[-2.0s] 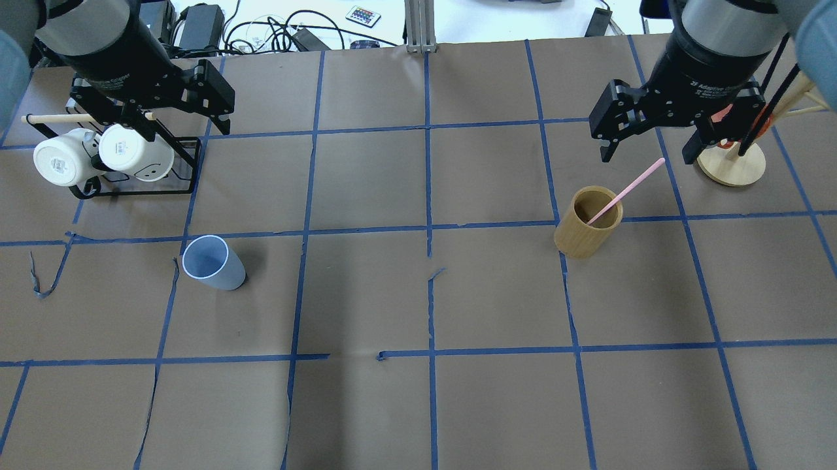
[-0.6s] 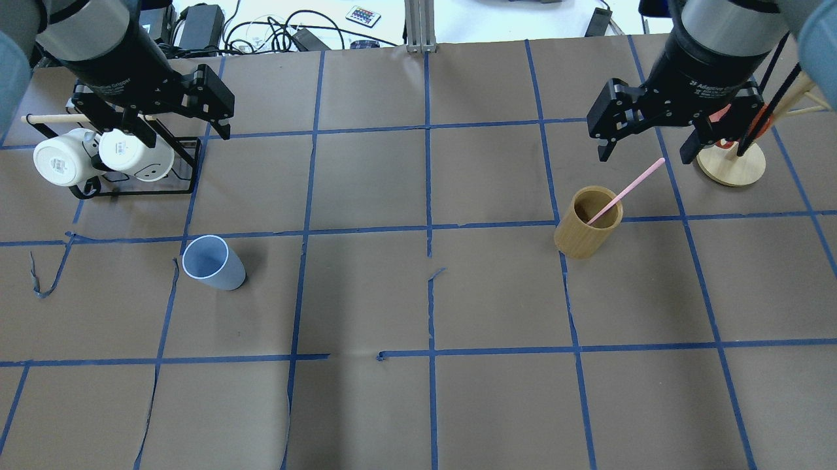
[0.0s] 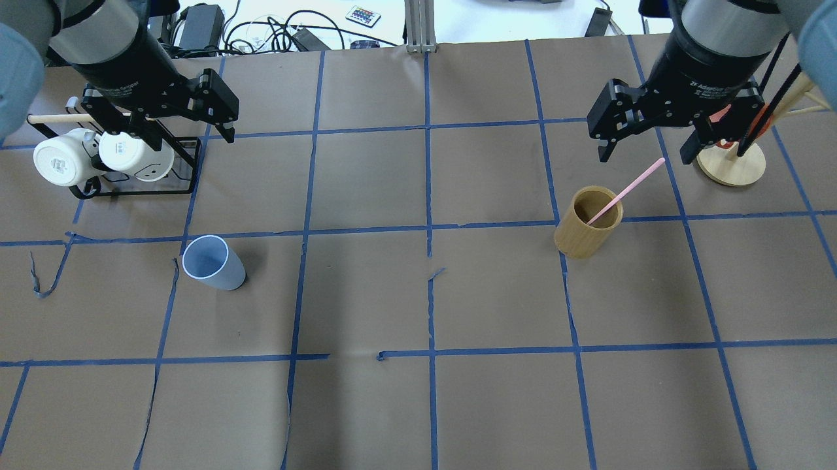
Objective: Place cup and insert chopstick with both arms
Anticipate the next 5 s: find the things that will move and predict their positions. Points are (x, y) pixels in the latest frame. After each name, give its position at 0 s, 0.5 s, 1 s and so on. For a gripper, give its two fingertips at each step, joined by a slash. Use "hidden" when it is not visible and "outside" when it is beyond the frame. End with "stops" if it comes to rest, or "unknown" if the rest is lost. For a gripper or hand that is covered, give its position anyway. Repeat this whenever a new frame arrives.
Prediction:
light blue cup: (214, 262) (214, 262) (214, 262) (214, 262) (214, 262) (216, 262) (276, 257) (337, 252) (394, 248) (419, 251) (426, 228)
robot's left gripper: (163, 146)/(229, 138) (143, 189)/(204, 183) (145, 242)/(199, 239) (157, 255)/(207, 253) (164, 262)/(212, 260) (182, 271)/(210, 269) (203, 262)/(206, 261) (285, 241)/(288, 241) (373, 258)/(375, 257) (397, 259)/(400, 258) (405, 237)/(407, 236)
robot's right gripper: (604, 156)/(680, 158) (607, 163)/(680, 159) (611, 188)/(660, 157) (631, 185)/(644, 140) (641, 182)/(640, 137) (648, 188)/(645, 145) (647, 195)/(644, 156) (647, 190)/(645, 170) (647, 183)/(646, 174) stops

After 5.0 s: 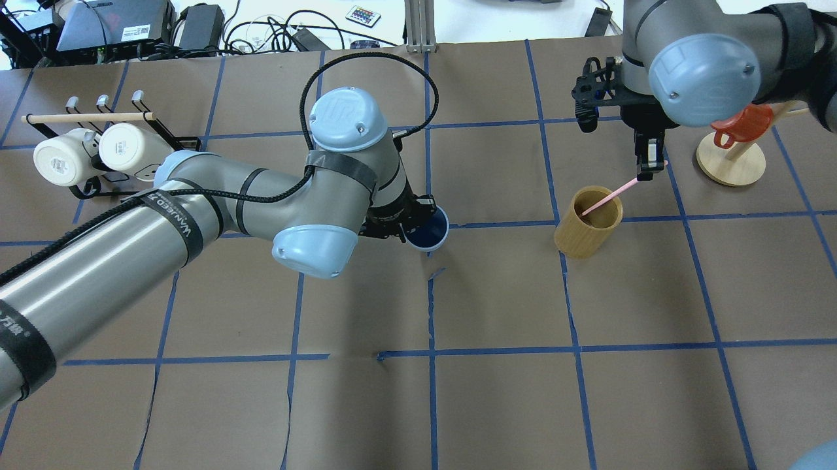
pink chopstick: (624, 189) (625, 185) (626, 180) (609, 153) (539, 151) (485, 169) (468, 183) (450, 198) (442, 216) (435, 225) (435, 225)
robot's left gripper: (404, 238)/(407, 237) (407, 233)/(410, 232) (384, 211)/(412, 201) (291, 168)/(332, 159) (182, 145)/(238, 139) (143, 149)/(206, 145) (153, 152)/(216, 146) (159, 159)/(221, 153) (152, 152)/(218, 147) (151, 143)/(217, 138) (150, 136)/(216, 131)
robot's right gripper: (646, 177)/(645, 173) (653, 171)/(653, 167) (669, 160)/(669, 155) (669, 126)/(669, 121) (565, 139)/(567, 133) (499, 161)/(502, 156) (480, 177)/(483, 173) (466, 190)/(470, 185) (453, 199)/(465, 185) (441, 175)/(482, 134) (531, 97)/(596, 75)

